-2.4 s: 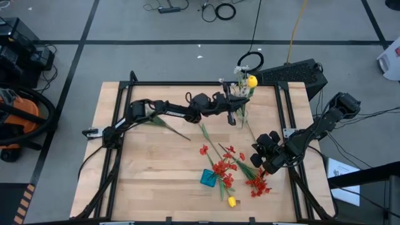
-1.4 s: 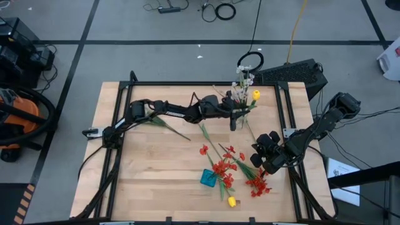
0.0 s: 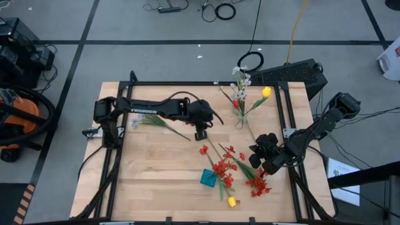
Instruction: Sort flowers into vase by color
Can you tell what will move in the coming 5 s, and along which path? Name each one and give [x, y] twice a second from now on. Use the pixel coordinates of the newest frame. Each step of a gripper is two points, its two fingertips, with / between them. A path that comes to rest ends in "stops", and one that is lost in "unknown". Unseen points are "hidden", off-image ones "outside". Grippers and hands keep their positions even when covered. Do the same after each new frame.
red tulip: [246, 123] [246, 123] [246, 123] [246, 123] [246, 123] [245, 123] [245, 123] [248, 113] [257, 97] [264, 78] [258, 74]
robot's left gripper: [208, 121]/[208, 125] [191, 119]/[192, 123] [176, 124]/[178, 128] stops
robot's right gripper: [250, 147]/[250, 147] [250, 147]/[250, 147] [252, 141]/[252, 141] [260, 134]/[260, 134] [258, 140]/[260, 138] [253, 141]/[256, 139] [255, 140]/[257, 139] [263, 131]/[263, 131] [269, 121]/[269, 121] [279, 102]/[279, 102] [268, 101]/[268, 101]

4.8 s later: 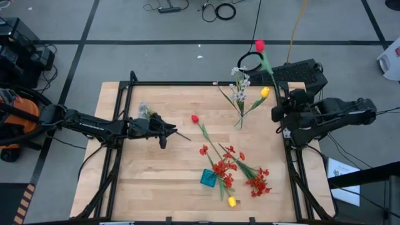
red tulip: [267, 66] [243, 85] [220, 102] [204, 113] [194, 122] [190, 126] stops
robot's left gripper: [176, 126]/[178, 130] [176, 126]/[178, 129] [181, 124]/[181, 127] [190, 131]/[190, 135] [207, 134]/[207, 139] [207, 133]/[207, 138] [207, 134]/[207, 139] [207, 133]/[207, 138] [207, 132]/[207, 137] stops
robot's right gripper: [277, 97]/[277, 97] [257, 108]/[257, 108] [240, 120]/[240, 120] [218, 127]/[218, 127] [213, 133]/[213, 133] [211, 135]/[211, 135] [209, 136]/[209, 136] [210, 136]/[210, 136] [210, 136]/[210, 136] [211, 137]/[211, 137] [212, 136]/[212, 133]

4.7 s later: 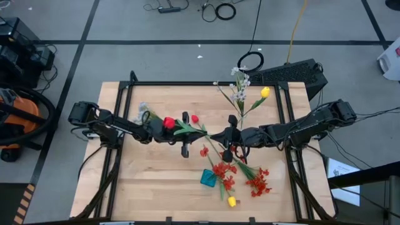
red tulip: [187, 129] [189, 126] [190, 129] [192, 146] [202, 157] [205, 159] [204, 160] [202, 164] [204, 165] stops
red flower bunch: [221, 169] [221, 167] [221, 167] [222, 167] [226, 167] [226, 167] [224, 166] [221, 169] [222, 176] stops
robot's left gripper: [207, 133]/[207, 134] [206, 130]/[206, 130] [203, 139]/[203, 139] [202, 158]/[202, 158] [211, 168]/[211, 168] [211, 166]/[211, 166] [210, 167]/[210, 168] [211, 170]/[210, 171] [211, 168]/[211, 170] [212, 167]/[211, 174] [201, 153]/[201, 160]
robot's right gripper: [211, 136]/[211, 136] [218, 134]/[219, 129] [241, 134]/[243, 130] [244, 132]/[246, 128] stops

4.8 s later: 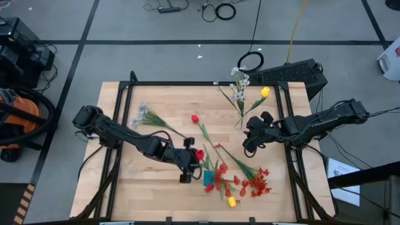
robot's left gripper: [203, 159]/[203, 166] [193, 147]/[194, 153] [176, 125]/[178, 130] [170, 120]/[173, 124] [170, 120]/[173, 124] [170, 120]/[173, 124] [170, 120]/[173, 124] [170, 120]/[174, 123] [173, 121]/[176, 125] [185, 128]/[187, 133] [198, 133]/[198, 139]
robot's right gripper: [244, 132]/[247, 128] [247, 132]/[250, 128] [247, 131]/[250, 128] [246, 131]/[249, 128] [247, 132]/[250, 129] [254, 135]/[256, 131] [247, 141]/[248, 137] stops

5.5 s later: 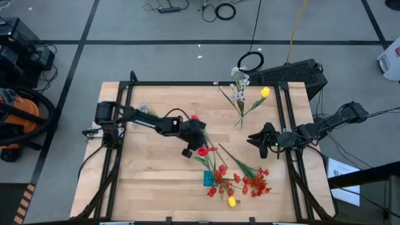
yellow tulip: [222, 182] [229, 173] [224, 165] [200, 158] [190, 155] [190, 156] [190, 156] [192, 155] [189, 146] [196, 123] [217, 99]
red flower bunch: [251, 174] [253, 170] [255, 168] stops
robot's left gripper: [206, 143]/[204, 148] [206, 148]/[204, 150] [194, 146]/[194, 146] [165, 149]/[165, 149] [157, 163]/[157, 165] [178, 156]/[178, 159] [192, 152]/[192, 156] [192, 155]/[193, 158] [185, 151]/[185, 151] [190, 121]/[190, 121] [219, 101]/[219, 101]

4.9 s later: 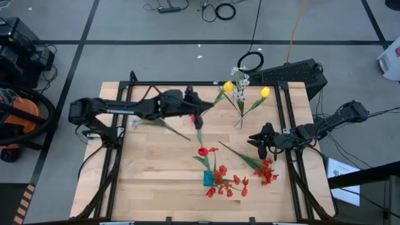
yellow tulip: [216, 101] [223, 91] [232, 94] [241, 97] [245, 102] [248, 110] [250, 117] stops
robot's left gripper: [214, 104]/[214, 104] [226, 96]/[226, 96] [244, 98]/[244, 98] [245, 102]/[245, 103] [244, 104]/[245, 107] [240, 110]/[241, 114] [229, 112]/[230, 116] [199, 122]/[200, 126] [180, 136]/[181, 140] [176, 138]/[177, 141] [176, 137]/[176, 141]
robot's right gripper: [247, 141]/[249, 138] [247, 141]/[249, 138] [248, 141]/[249, 138] [248, 141]/[249, 138] [248, 141]/[249, 138] [248, 141]/[249, 138] [248, 141]/[249, 138] [248, 142]/[250, 138] [245, 140]/[246, 137] [240, 140]/[240, 140] [243, 153]/[243, 153]

